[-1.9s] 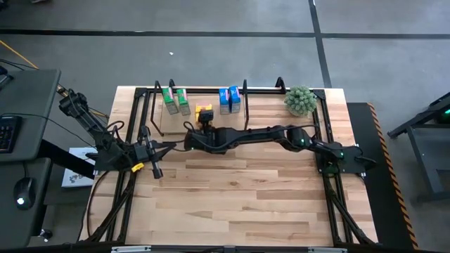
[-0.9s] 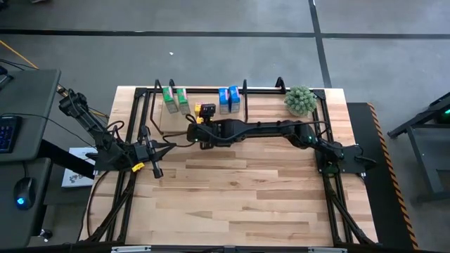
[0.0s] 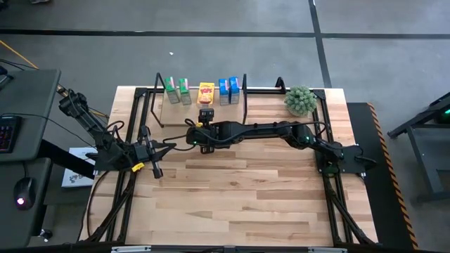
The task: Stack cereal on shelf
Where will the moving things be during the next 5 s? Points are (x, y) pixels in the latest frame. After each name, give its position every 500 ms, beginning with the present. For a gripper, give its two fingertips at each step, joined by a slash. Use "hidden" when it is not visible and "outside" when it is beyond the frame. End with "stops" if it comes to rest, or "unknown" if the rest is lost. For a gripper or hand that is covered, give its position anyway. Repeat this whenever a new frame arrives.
yellow cereal box with pink label: (205, 131) (205, 128) hidden (206, 112) stops
robot's left gripper: (176, 144)/(176, 144) (176, 144)/(176, 144) (176, 144)/(176, 144) (176, 144)/(176, 144) (176, 144)/(176, 144) (176, 144)/(176, 144) (177, 145)/(177, 145) (174, 154)/(174, 154) (172, 155)/(172, 155) (176, 143)/(176, 143) (180, 142)/(180, 143)
robot's right gripper: (201, 130)/(201, 117) (201, 128)/(201, 115) (201, 113)/(203, 101) (203, 107)/(206, 95) (202, 107)/(204, 94) (220, 100)/(225, 87) (235, 94)/(242, 82) (243, 94)/(251, 82) (266, 105)/(275, 95) (267, 114)/(275, 106) (249, 127)/(254, 117)

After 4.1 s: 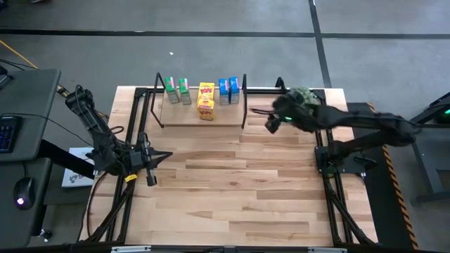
robot's left gripper: (172, 153)/(172, 153) (177, 142)/(177, 142) (180, 143)/(180, 143) (180, 143)/(180, 143) (180, 143)/(180, 143) (179, 139)/(179, 139) (166, 114)/(173, 119) (156, 110)/(165, 115) (151, 112)/(161, 115) (156, 114)/(165, 118) (159, 117)/(167, 121)
robot's right gripper: (266, 110)/(276, 100) (264, 118)/(271, 110) (247, 125)/(252, 115) (242, 122)/(246, 112) (240, 127)/(243, 116) stops

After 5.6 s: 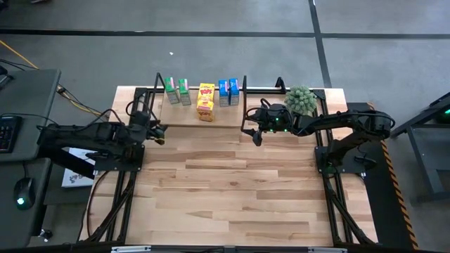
wooden shelf with black frame: (202, 106) (202, 106) (202, 106) (202, 106) (205, 107) (208, 111) (212, 116) (211, 120) (210, 125) stops
green cereal box: (172, 90) (172, 90) (172, 90) (172, 90) (173, 92) (176, 97) (179, 101) (179, 105) stops
green cereal box: (184, 92) (184, 92) (184, 92) (185, 92) (187, 94) (189, 98) (192, 102) (192, 107) (191, 111) stops
blue cereal box: (224, 93) (224, 93) (224, 93) (224, 92) (226, 94) (230, 98) (233, 102) (234, 107) (233, 113) stops
blue cereal box: (234, 91) (234, 91) (234, 91) (234, 91) (236, 92) (240, 97) (244, 101) (244, 106) (243, 112) stops
yellow Pops cereal box: (205, 95) (205, 95) (205, 95) (206, 95) (208, 96) (211, 100) (214, 104) (215, 108) (214, 113) stops
yellow cereal box with pink label: (205, 111) (205, 111) (205, 111) (206, 111) (208, 112) (212, 117) (216, 121) (216, 127) (214, 132) stops
robot's left gripper: (161, 120)/(169, 125) (150, 117)/(159, 119) (151, 113)/(161, 116) (154, 114)/(163, 117) (158, 119)/(167, 122) (163, 124)/(172, 128) (166, 130)/(173, 135) (168, 135)/(175, 140) (168, 135)/(175, 140) (162, 124)/(170, 129) (158, 119)/(167, 123)
robot's right gripper: (241, 130)/(244, 119) (241, 130)/(244, 119) (241, 130)/(244, 119) (240, 127)/(244, 117) (240, 128)/(243, 118) (241, 131)/(244, 121) (240, 139)/(242, 129) (240, 148)/(241, 137) (240, 155)/(241, 144) stops

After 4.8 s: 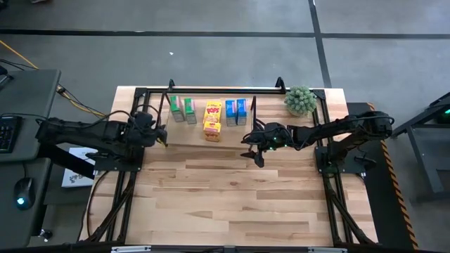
robot's left gripper: (156, 121)/(165, 125) (163, 119)/(171, 125) (161, 119)/(170, 125) (156, 115)/(165, 119) (161, 110)/(170, 115) (161, 110)/(170, 116) (161, 110)/(170, 116) (166, 111)/(174, 117) (176, 93)/(183, 101) (184, 93)/(189, 99) (188, 96)/(189, 101)
robot's right gripper: (240, 155)/(241, 143) (240, 155)/(241, 143) (240, 155)/(241, 144) (240, 155)/(241, 144) (241, 156)/(241, 144) (248, 149)/(250, 138) (261, 145)/(264, 134) (255, 111)/(262, 100) (224, 97)/(227, 85) (215, 92)/(216, 82) (209, 102)/(213, 93)

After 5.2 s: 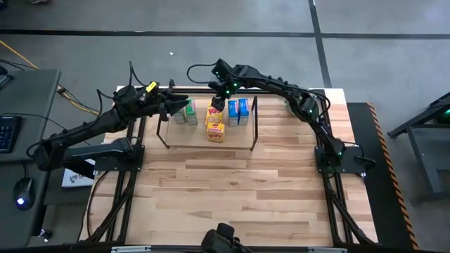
robot's right gripper: (212, 105)/(216, 97) (213, 109)/(217, 100) (215, 110)/(218, 102) (215, 109)/(217, 104) (217, 108)/(217, 107) (216, 104)/(216, 104) (214, 100)/(214, 100) (213, 100)/(213, 100) (214, 100)/(214, 100) (218, 100)/(218, 100) (215, 106)/(215, 106)

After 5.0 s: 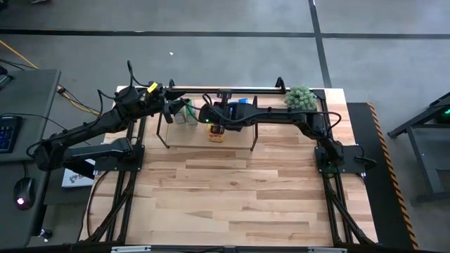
robot's right gripper: (215, 106)/(215, 106) (214, 110)/(214, 110) (214, 113)/(214, 113) (214, 114)/(214, 113) (212, 119)/(213, 114) (214, 104)/(215, 100) (216, 97)/(218, 95) (216, 98)/(217, 95) (217, 104)/(218, 101) (217, 102)/(217, 102) (218, 91)/(218, 91)

